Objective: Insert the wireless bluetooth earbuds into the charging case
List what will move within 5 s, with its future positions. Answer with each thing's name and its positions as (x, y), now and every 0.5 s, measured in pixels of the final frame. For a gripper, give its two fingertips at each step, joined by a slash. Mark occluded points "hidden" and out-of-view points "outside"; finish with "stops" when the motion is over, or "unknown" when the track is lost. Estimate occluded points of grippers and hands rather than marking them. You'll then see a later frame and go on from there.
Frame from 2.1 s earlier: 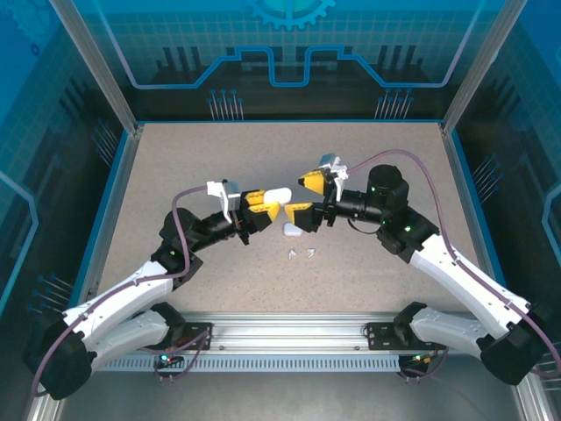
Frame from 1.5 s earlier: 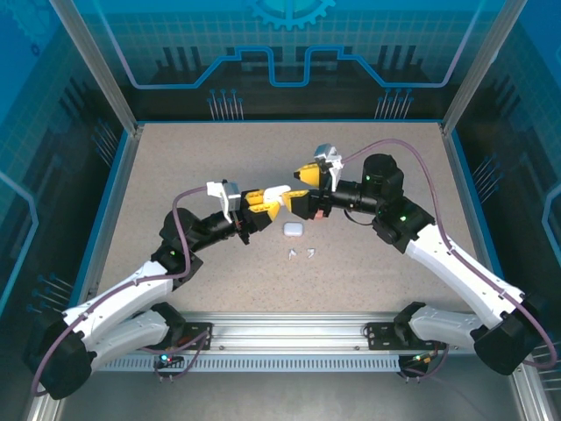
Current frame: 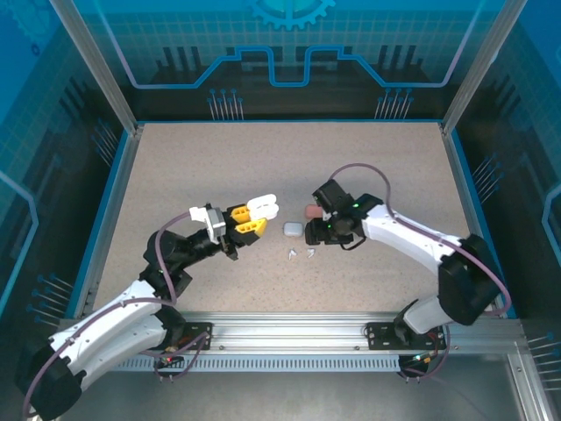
white charging case: (263, 208) (257, 210) (257, 210) (257, 210) (258, 210) (262, 212) (271, 218) (278, 222) stops
white earbud: (311, 253) (311, 253) (311, 253) (311, 253) (310, 253) hidden hidden hidden (287, 224) stops
robot's left gripper: (262, 212)/(265, 219) (257, 213)/(260, 220) (257, 213)/(260, 220) (256, 213)/(260, 220) (257, 213)/(261, 220) (259, 216)/(262, 222) (269, 222)/(272, 226) (278, 225)/(281, 230) stops
robot's right gripper: (312, 238)/(329, 238) (306, 248)/(319, 247) (306, 253)/(317, 251) (308, 253)/(317, 251) (308, 251)/(315, 249) (317, 237)/(323, 234) (318, 215)/(323, 210) (298, 211)/(302, 203) (293, 218)/(296, 210) stops

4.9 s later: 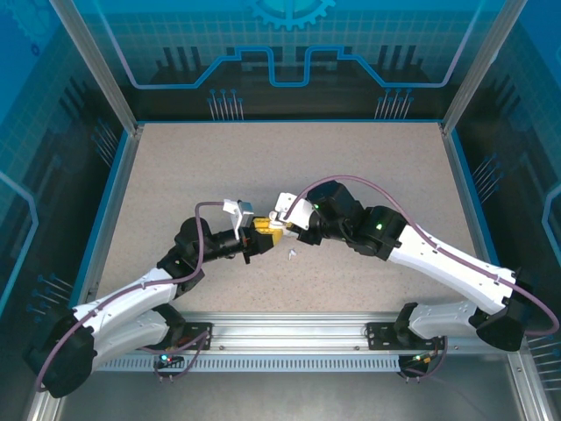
white charging case: (280, 223) (280, 223) (282, 220) (282, 215) (281, 212) (281, 211) (282, 211) (282, 211) (282, 211) (279, 211) (270, 213)
white earbud: (283, 225) (282, 224) (292, 219) (295, 213) (294, 209) (292, 209) (290, 210) (288, 211) (287, 211) (286, 212) (278, 214)
robot's left gripper: (279, 226)/(281, 231) (279, 226)/(281, 231) (281, 222)/(283, 228) (280, 218)/(282, 224) (279, 215)/(281, 221) (280, 215)/(282, 221) (280, 215)/(282, 221) (280, 215)/(283, 221) (280, 215)/(283, 221) (280, 215)/(282, 221) (269, 216)/(271, 223)
robot's right gripper: (290, 220)/(292, 212) (287, 223)/(291, 212) (294, 206)/(306, 185) (322, 204)/(335, 196) (309, 211)/(320, 203) (304, 209)/(313, 201) (299, 213)/(308, 204) (296, 214)/(305, 205) (291, 211)/(300, 201) (299, 206)/(312, 194) (304, 215)/(319, 209)

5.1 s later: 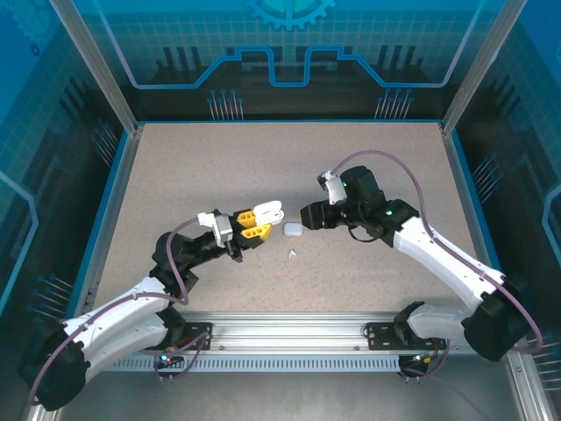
white charging case: (268, 213) (266, 215) (265, 215) (265, 215) (264, 214) (264, 214) (264, 214) (265, 212) (269, 208) (273, 204) (285, 195)
white earbud: (276, 214) (273, 216) (273, 215) (272, 215) (272, 214) (272, 214) (272, 214) (273, 212) (276, 208) (280, 204) (292, 195)
robot's left gripper: (268, 217)/(270, 224) (264, 218)/(267, 225) (263, 219)/(266, 226) (262, 218)/(266, 225) (262, 218)/(266, 225) (262, 217)/(266, 224) (262, 217)/(266, 224) (262, 217)/(266, 224) (262, 218)/(266, 225) (270, 210)/(274, 216) (285, 199)/(289, 205)
robot's right gripper: (302, 215)/(317, 210) (292, 229)/(308, 227) (285, 243)/(300, 241) (283, 253)/(299, 248) (291, 258)/(306, 252) (286, 254)/(301, 248) (289, 257)/(302, 253) (292, 255)/(301, 252) (293, 251)/(300, 249) (302, 209)/(311, 207) (305, 184)/(313, 181)

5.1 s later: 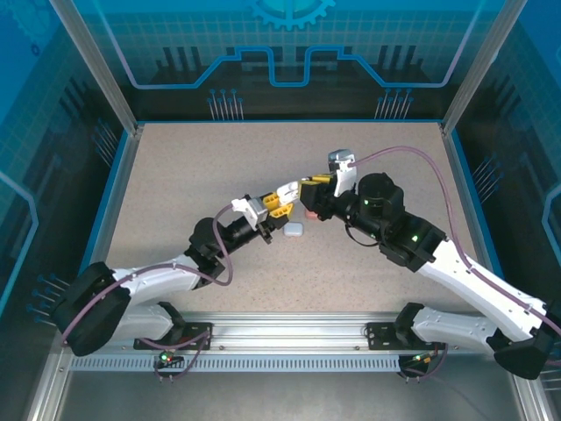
white charging case: (288, 193) (293, 189) (292, 186) (291, 185) (290, 184) (290, 184) (289, 187) (288, 189) (291, 197) (288, 208) (281, 233)
robot's left gripper: (288, 198)/(292, 204) (292, 195)/(297, 200) (292, 192)/(297, 197) (291, 190)/(296, 196) (290, 190)/(295, 195) (290, 190)/(295, 195) (291, 192)/(296, 197) (288, 195)/(292, 200) (292, 200)/(296, 206) (292, 203)/(296, 208) (276, 240)/(280, 241)
robot's right gripper: (301, 183)/(309, 180) (286, 185)/(294, 181) (287, 187)/(295, 183) (284, 187)/(292, 183) (282, 187)/(291, 183) (286, 186)/(298, 181) (295, 180)/(321, 167) (301, 191)/(317, 178) (286, 197)/(294, 185) (299, 191)/(317, 175) (326, 224)/(356, 218)

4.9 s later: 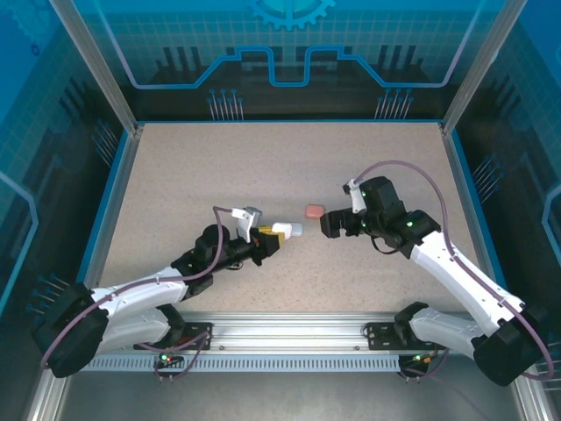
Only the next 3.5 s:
white charging case: (281, 231) (282, 244) (282, 257) stops
robot's left gripper: (279, 232)/(282, 235) (275, 259)/(279, 258) (277, 262)/(286, 258) (247, 240)/(266, 236) (191, 203)/(222, 201) (184, 203)/(214, 203) (181, 195)/(211, 195) (180, 195)/(209, 194)
robot's right gripper: (325, 221)/(354, 214) (326, 220)/(356, 214) (329, 218)/(359, 213) (354, 206)/(386, 204) (371, 213)/(402, 212) (363, 205)/(392, 200) (360, 196)/(389, 191) (360, 197)/(389, 192)

